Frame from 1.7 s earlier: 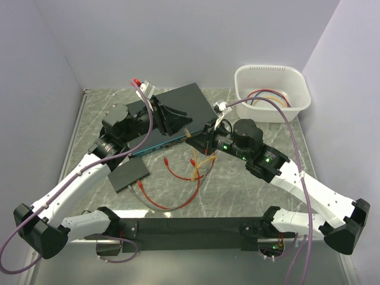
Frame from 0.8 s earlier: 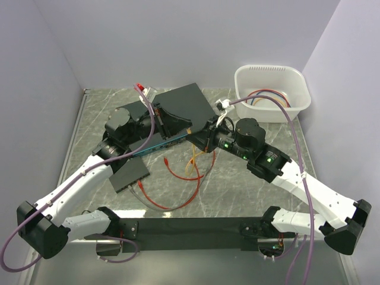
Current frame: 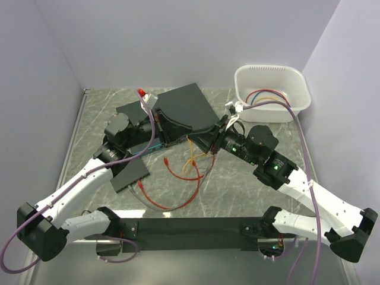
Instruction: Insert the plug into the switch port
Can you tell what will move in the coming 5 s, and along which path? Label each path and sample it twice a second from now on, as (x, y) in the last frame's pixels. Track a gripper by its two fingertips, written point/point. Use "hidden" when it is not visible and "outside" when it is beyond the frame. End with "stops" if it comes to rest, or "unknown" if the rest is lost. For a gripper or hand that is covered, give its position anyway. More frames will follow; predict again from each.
yellow ethernet cable: (192, 159) (192, 159) (191, 159) (203, 157) (233, 155) (247, 154) (241, 149) stops
robot's left gripper: (192, 129)/(192, 129) (192, 128)/(192, 128) (192, 129)/(192, 129) (192, 126)/(194, 129) (187, 107)/(193, 109) (176, 84)/(181, 84) (168, 87)/(174, 85) (162, 90)/(169, 89) (160, 92)/(167, 91) stops
robot's right gripper: (188, 135)/(193, 132) (187, 138)/(189, 135) (187, 138)/(189, 136) (199, 135)/(200, 134) (231, 128)/(233, 128) (220, 138)/(222, 139) (212, 131)/(214, 131) stops

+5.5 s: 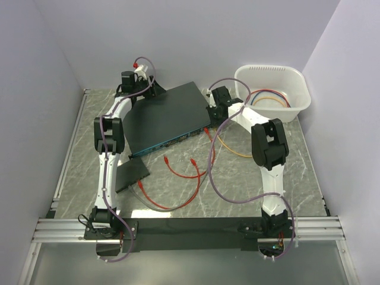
robot's left gripper: (159, 92)/(166, 92) (159, 92)/(165, 91) (159, 92)/(164, 92) (150, 92)/(157, 89) (152, 96)/(164, 94) (158, 138)/(173, 137) (145, 157)/(160, 156) (134, 162)/(149, 160) (125, 162)/(138, 161) (114, 160)/(126, 158) (119, 159)/(132, 155)
robot's right gripper: (211, 126)/(213, 126) (206, 120)/(213, 118) (209, 118)/(217, 118) (197, 127)/(206, 124) (201, 144)/(210, 141) (208, 153)/(217, 151) (215, 163)/(223, 161) (236, 164)/(245, 163) (245, 170)/(254, 168) (245, 170)/(257, 168) (246, 170)/(257, 168)

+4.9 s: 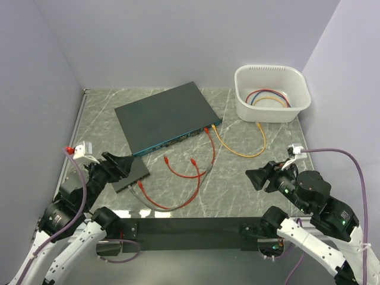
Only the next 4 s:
robot's left gripper: (119, 159)/(132, 155) (120, 159)/(133, 155) (121, 159)/(134, 155) (121, 159)/(134, 155) (100, 167)/(112, 156) stops
robot's right gripper: (246, 170)/(258, 168) (244, 170)/(258, 169) (245, 170)/(260, 169) (236, 181)/(250, 174) (232, 183)/(246, 176) stops

